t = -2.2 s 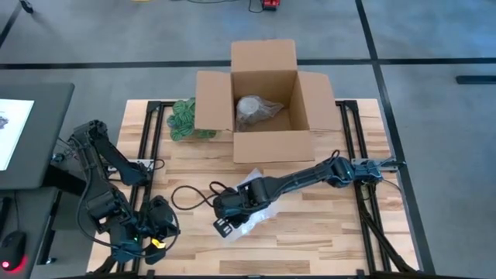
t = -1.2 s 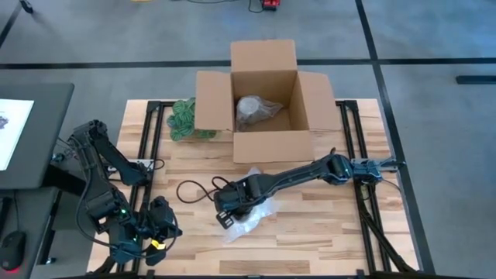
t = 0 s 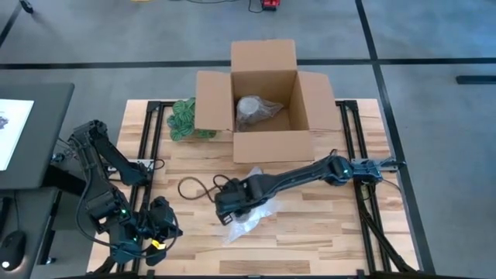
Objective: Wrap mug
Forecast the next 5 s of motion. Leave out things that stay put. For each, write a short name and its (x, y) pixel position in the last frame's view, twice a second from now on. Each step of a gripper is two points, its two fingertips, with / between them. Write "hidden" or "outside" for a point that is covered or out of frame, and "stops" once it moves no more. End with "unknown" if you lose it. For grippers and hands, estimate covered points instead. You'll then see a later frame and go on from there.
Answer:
right gripper: (229, 206)/(233, 201) (230, 208)/(233, 203) (230, 210)/(233, 205) (231, 211)/(237, 201) (235, 212)/(241, 201) (235, 213)/(241, 202) (233, 214)/(241, 200) (236, 216)/(239, 209) (232, 214)/(236, 206) (235, 208)/(241, 193) (237, 199)/(241, 184)

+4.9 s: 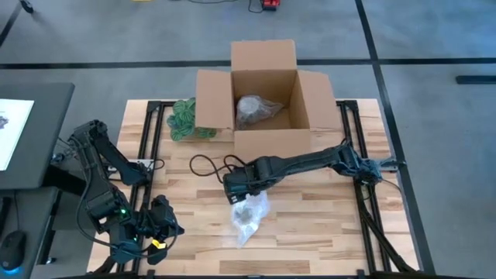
left gripper: (173, 226)/(170, 228) (173, 226)/(170, 228) (197, 228)/(193, 236) (221, 230)/(216, 243) (236, 229)/(231, 245) (238, 221)/(234, 237) (240, 214)/(236, 229) (242, 210)/(239, 224) (244, 213)/(241, 221) (245, 214)/(243, 217) (249, 211)/(246, 215)
right gripper: (236, 196)/(240, 181) (240, 208)/(243, 193) (247, 211)/(247, 195) (253, 213)/(251, 198) (258, 214)/(255, 199) (263, 214)/(262, 198) (268, 213)/(268, 197) (270, 214)/(270, 200) (266, 217)/(266, 208) stops

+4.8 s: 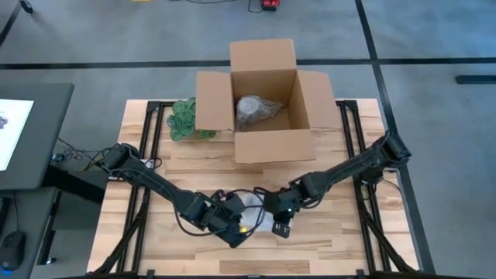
bubble wrap sheet: (255, 212) (256, 212) (257, 213) (258, 214) (260, 215) (260, 215) (260, 216) (260, 220) (261, 222) (264, 226) (265, 227)
left gripper: (247, 213)/(245, 217) (251, 209)/(249, 213) (252, 204)/(251, 211) (252, 201)/(252, 212) (255, 204)/(257, 211) (250, 200)/(252, 210) (247, 201)/(249, 213) (251, 212)/(249, 222) (250, 218)/(249, 223) stops
right gripper: (267, 215)/(267, 210) (263, 213)/(264, 208) (261, 212)/(263, 207) (262, 214)/(263, 209) (265, 215)/(266, 211) (263, 215)/(265, 211) (260, 215)/(262, 210) (260, 217)/(263, 212) (269, 226)/(270, 218) (282, 236)/(281, 221) (300, 246)/(296, 230)

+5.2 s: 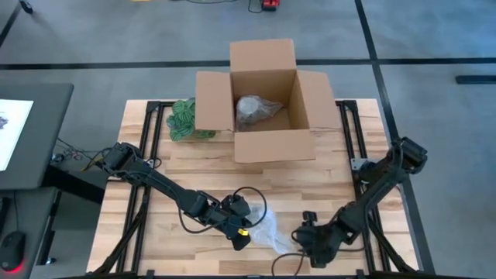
bubble wrap sheet: (265, 227) (263, 229) (257, 226) (258, 224) (257, 223) (257, 224) (256, 223) (255, 219) (253, 218) (253, 215) (252, 213)
left gripper: (251, 219)/(250, 224) (251, 218)/(250, 222) (251, 216)/(250, 221) (255, 216)/(255, 224) (253, 222)/(248, 237) (255, 214)/(254, 227) (254, 210)/(254, 221) (253, 211)/(251, 225) (244, 225)/(237, 240) (246, 224)/(240, 237) (248, 223)/(244, 234)
right gripper: (295, 246)/(291, 230) (282, 243)/(279, 227) (267, 233)/(264, 219) (265, 227)/(266, 222) (265, 226)/(266, 221) (264, 225)/(265, 221) (263, 224)/(265, 219) (265, 218)/(267, 214) (262, 217)/(265, 212) (261, 214)/(263, 209) (259, 212)/(261, 207)

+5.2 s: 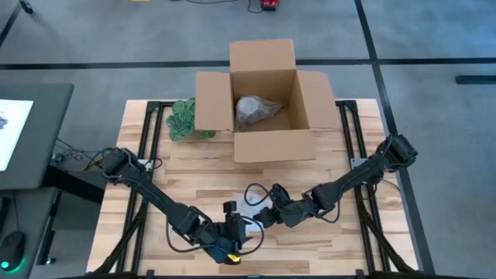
bubble wrap sheet: (252, 212) (252, 211) (251, 211) (250, 210) (249, 208) (248, 206) (245, 206) (239, 206) (239, 207) (241, 209) (243, 210)
mug: (252, 213) (252, 213) (251, 212) (250, 212) hidden hidden hidden hidden (239, 208) stops
left gripper: (249, 222)/(245, 233) (249, 220)/(246, 227) (248, 217)/(247, 222) (247, 216)/(246, 220) (247, 215)/(246, 220) (247, 215)/(246, 220) (237, 211)/(235, 216) (231, 211)/(231, 217) (225, 214)/(231, 226) (222, 208)/(227, 224) (231, 203)/(234, 219)
right gripper: (258, 211)/(260, 206) (259, 213)/(263, 206) (260, 219)/(265, 207) (262, 232)/(263, 217) (256, 224)/(257, 209) (248, 212)/(249, 196) (246, 208)/(247, 200) (239, 208)/(240, 203) (239, 209)/(239, 204) (245, 214)/(247, 206) (256, 222)/(257, 208)

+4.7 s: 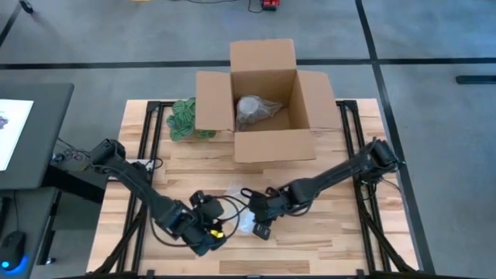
left gripper: (222, 205)/(225, 222) (237, 201)/(239, 218) (237, 204)/(238, 216) (236, 206)/(237, 212) (235, 209)/(236, 213) (237, 210)/(237, 215) (239, 211)/(239, 216) (241, 212)/(240, 217) (240, 212)/(239, 216) stops
right gripper: (248, 216)/(250, 206) (261, 226)/(261, 210) (250, 222)/(253, 207) (248, 219)/(251, 211) (249, 218)/(252, 212) (254, 218)/(256, 210) (258, 219)/(260, 207) (263, 219)/(265, 205) (248, 211)/(252, 198) (247, 201)/(250, 195) (243, 203)/(246, 197)

